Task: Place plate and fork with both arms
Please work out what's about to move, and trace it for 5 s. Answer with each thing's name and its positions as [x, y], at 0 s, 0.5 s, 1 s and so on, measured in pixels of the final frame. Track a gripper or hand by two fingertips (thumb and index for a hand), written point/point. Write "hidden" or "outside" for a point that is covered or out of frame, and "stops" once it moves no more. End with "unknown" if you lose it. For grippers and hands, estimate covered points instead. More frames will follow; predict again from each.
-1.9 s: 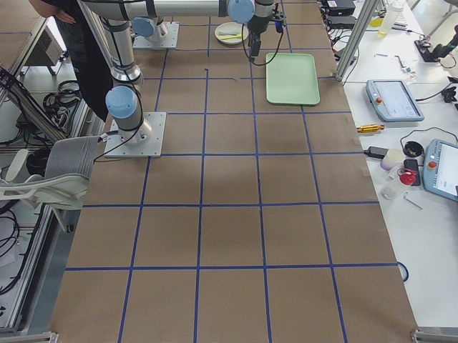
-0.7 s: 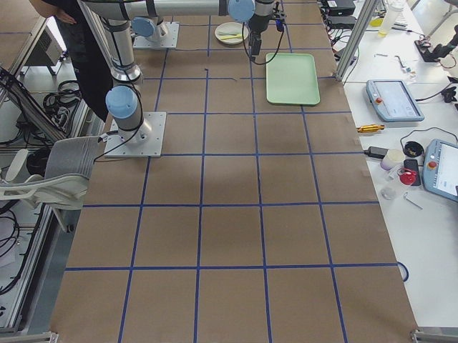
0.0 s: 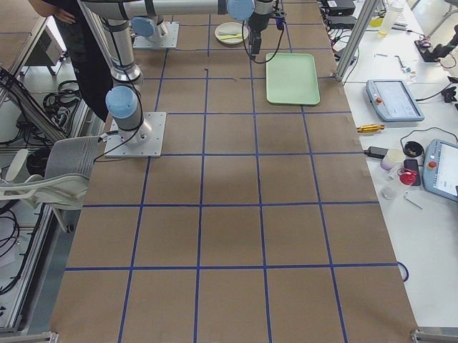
white round plate: [231, 33] [231, 33] [231, 33] [231, 33] [231, 33] [231, 33] [231, 33] [232, 31] [239, 29] [251, 27] [265, 43]
yellow plastic fork: [231, 37] [231, 37] [231, 37] [231, 37] [231, 37] [231, 37] [231, 37] [232, 34] [240, 31] [251, 30] [264, 46]
pale green spoon: [230, 33] [230, 33] [230, 33] [230, 33] [230, 33] [230, 33] [230, 33] [231, 30] [239, 27] [250, 26] [263, 42]
bystander's hand: [71, 16]/[75, 21] [71, 16]/[75, 22] [70, 16]/[75, 22] [70, 16]/[75, 22] [71, 15]/[75, 22] [72, 15]/[76, 21] [74, 14]/[79, 20] [75, 22]/[80, 27] [66, 37]/[71, 41] [53, 56]/[58, 60] outside
robot's left gripper: outside/[239, 0] outside/[238, 0] outside/[241, 2] [236, 1]/[238, 9] [227, 12]/[228, 17] [224, 20]/[225, 24] [225, 24]/[225, 26] [230, 18]/[230, 18] [234, 18]/[234, 18] [250, 19]/[250, 19] [269, 34]/[269, 34]

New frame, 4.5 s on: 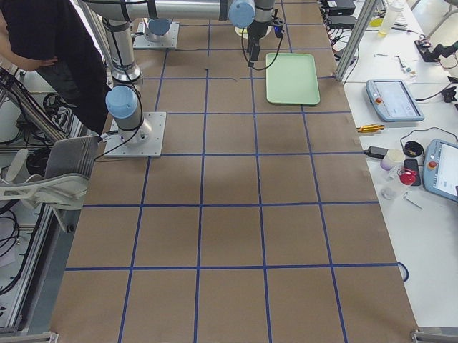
white round plate: [252, 27] [266, 44] [280, 62] [290, 75] stops
yellow plastic fork: [252, 30] [265, 47] [278, 65] [289, 78] stops
pale green spoon: [250, 26] [264, 43] [277, 60] [287, 73] stops
robot's left gripper: [251, 19]/[251, 19] [270, 35]/[270, 35] [280, 55]/[280, 55] [281, 65]/[281, 65] [284, 59]/[287, 61] [277, 27]/[278, 35] [269, 19]/[269, 27] [266, 21]/[266, 29] stops
robot's right gripper: [249, 53]/[250, 66] [249, 54]/[250, 67] [249, 55]/[250, 68] [251, 56]/[252, 69] [261, 57]/[262, 71] [282, 59]/[281, 72] [289, 66]/[288, 76] [290, 75]/[289, 82] [289, 77]/[289, 84] [288, 79]/[287, 86] [287, 81]/[287, 86]

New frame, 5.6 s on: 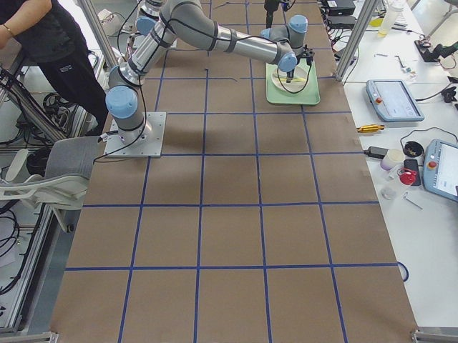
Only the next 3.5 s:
yellow plastic fork: [289, 81] [289, 86] [290, 91] [290, 96] stops
robot's left gripper: [267, 24]/[267, 32] [267, 22]/[267, 31] [267, 22]/[267, 31] [267, 22]/[267, 31] [268, 18]/[268, 27] [259, 6]/[260, 15] outside/[249, 2] outside
robot's right gripper: [288, 79]/[288, 82] [294, 78]/[294, 81] [288, 93]/[289, 95] [288, 96]/[288, 98] [288, 87]/[290, 97] [275, 67]/[277, 80] [252, 49]/[253, 62] [241, 43]/[242, 56]

